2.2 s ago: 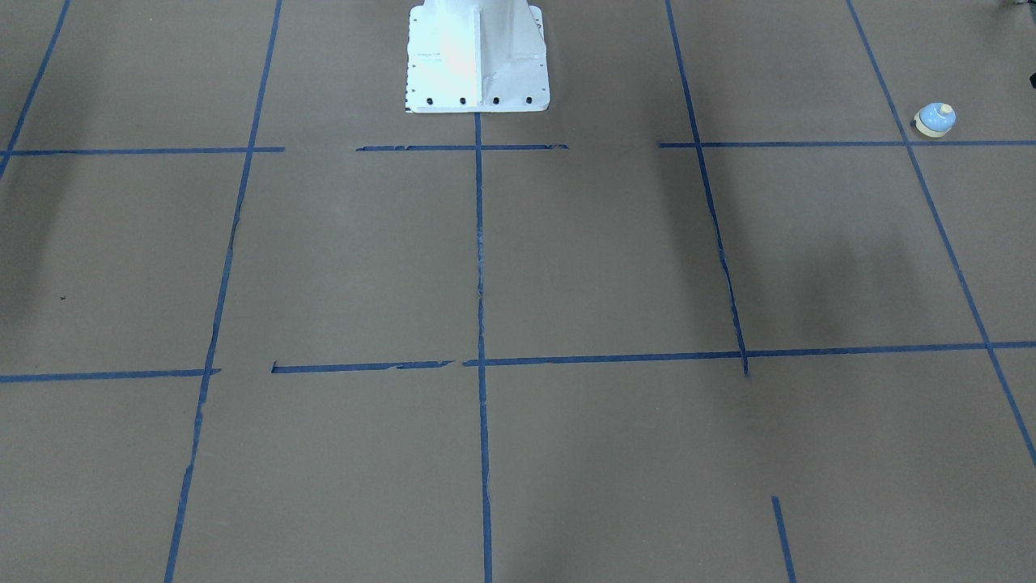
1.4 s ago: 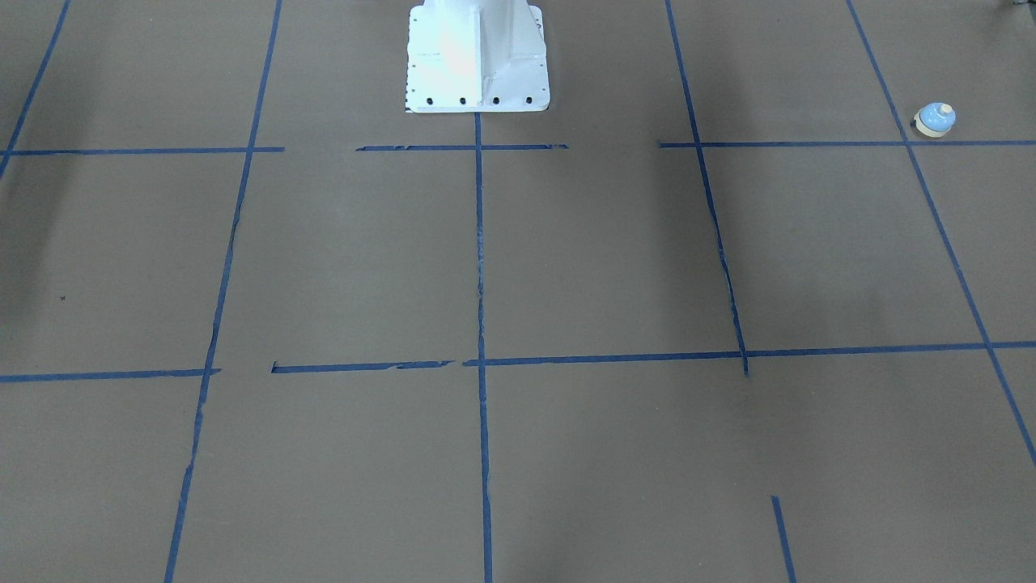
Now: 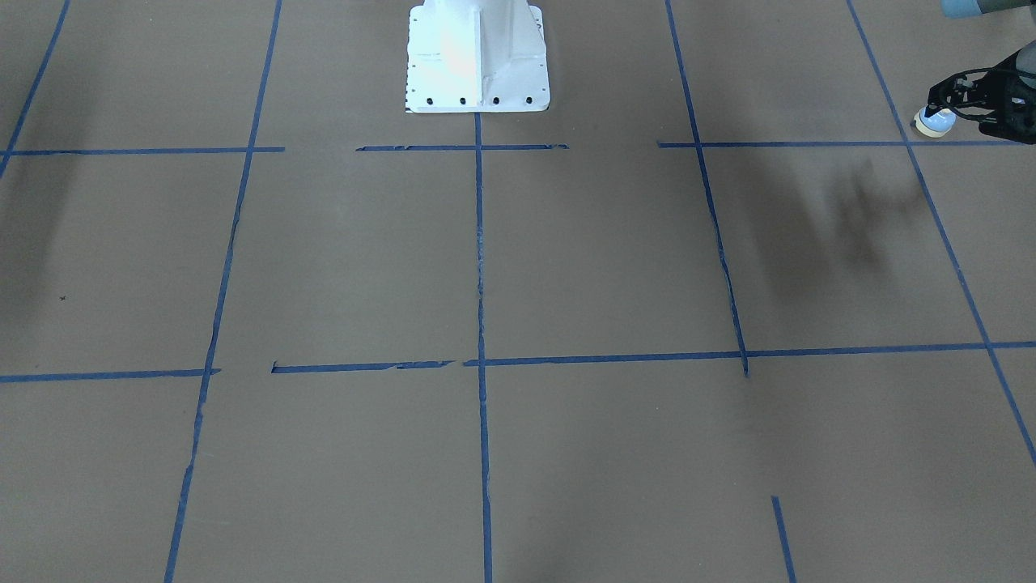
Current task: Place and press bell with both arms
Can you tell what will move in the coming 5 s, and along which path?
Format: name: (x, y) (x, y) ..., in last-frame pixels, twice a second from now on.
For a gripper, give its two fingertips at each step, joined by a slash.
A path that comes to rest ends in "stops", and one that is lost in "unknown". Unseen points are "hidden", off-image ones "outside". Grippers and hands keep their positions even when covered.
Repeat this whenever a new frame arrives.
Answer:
robot's left gripper: (980, 124)/(930, 113) (967, 116)/(919, 105) (968, 115)/(920, 104) (973, 118)/(924, 108) (968, 130)/(920, 119) (955, 131)/(908, 121) (954, 130)/(908, 119) (957, 127)/(910, 116) (960, 123)/(913, 113) (960, 122)/(914, 112) (952, 122)/(918, 114)

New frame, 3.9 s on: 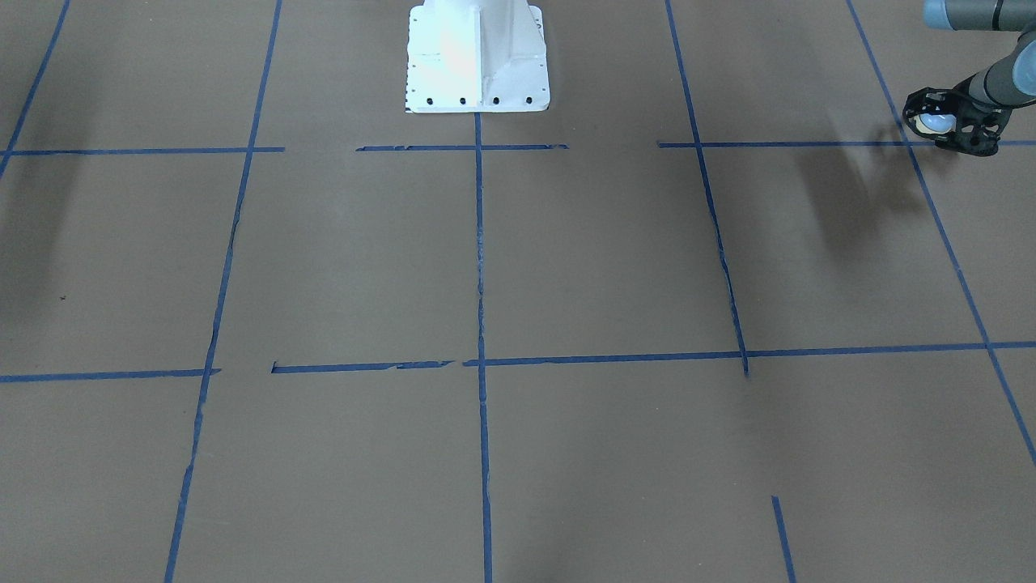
small blue bell: (934, 120) (934, 120) (934, 120) (928, 132) (918, 149) (902, 168) (806, 199) (707, 232) (601, 265) (498, 298) (491, 313)
robot's left gripper: (960, 124)/(913, 114) (960, 122)/(914, 112) (953, 122)/(918, 114) (943, 124)/(910, 116) (943, 139)/(908, 129) (919, 175)/(881, 168) (848, 216)/(809, 209) (714, 216)/(676, 213) (602, 231)/(563, 235) (521, 290)/(481, 298) (503, 314)/(464, 322)

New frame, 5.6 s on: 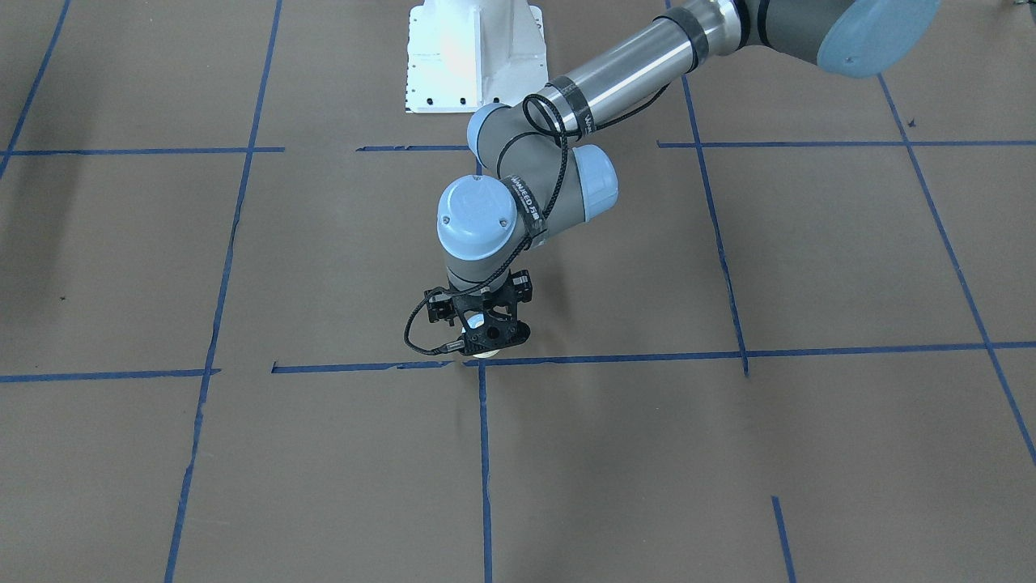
robot's left gripper: (504, 311)/(458, 321) (504, 306)/(447, 317) (540, 283)/(479, 293) (665, 244)/(603, 244) (810, 231)/(743, 223) (949, 202)/(880, 191) outside/(981, 161) outside/(1025, 158) stops
robot's right gripper: outside outside outside outside outside outside (172, 253)/(100, 278) (326, 265)/(257, 282) (450, 311)/(387, 318) (499, 334)/(463, 335) (488, 336)/(488, 336)

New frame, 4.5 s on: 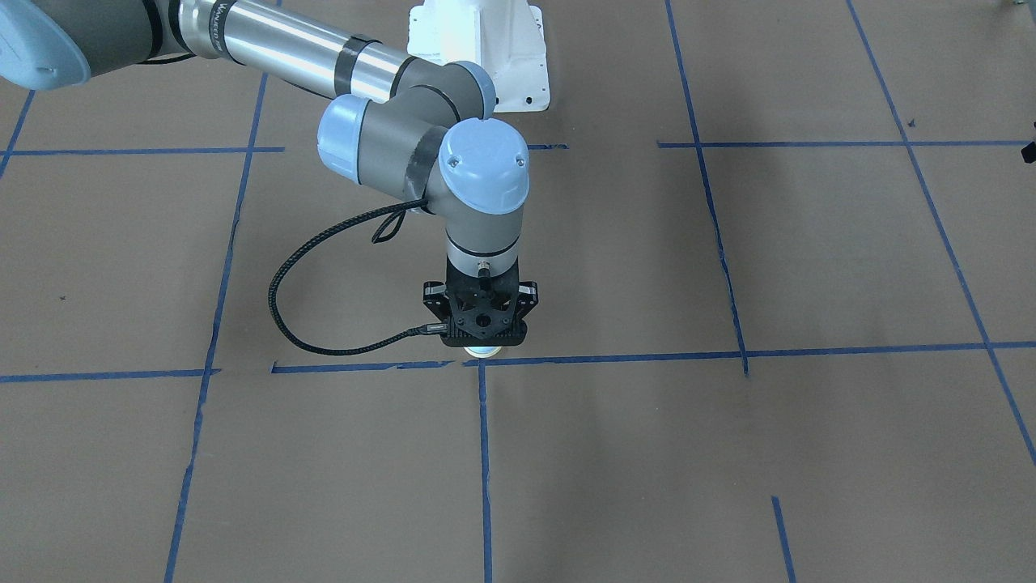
robot's right gripper: (499, 334)/(461, 335) (487, 336)/(487, 336) (489, 336)/(489, 336) (486, 336)/(486, 336) (485, 335)/(485, 335) (486, 335)/(486, 335) (402, 369)/(402, 369) (235, 387)/(223, 389) (94, 363)/(27, 378) outside outside

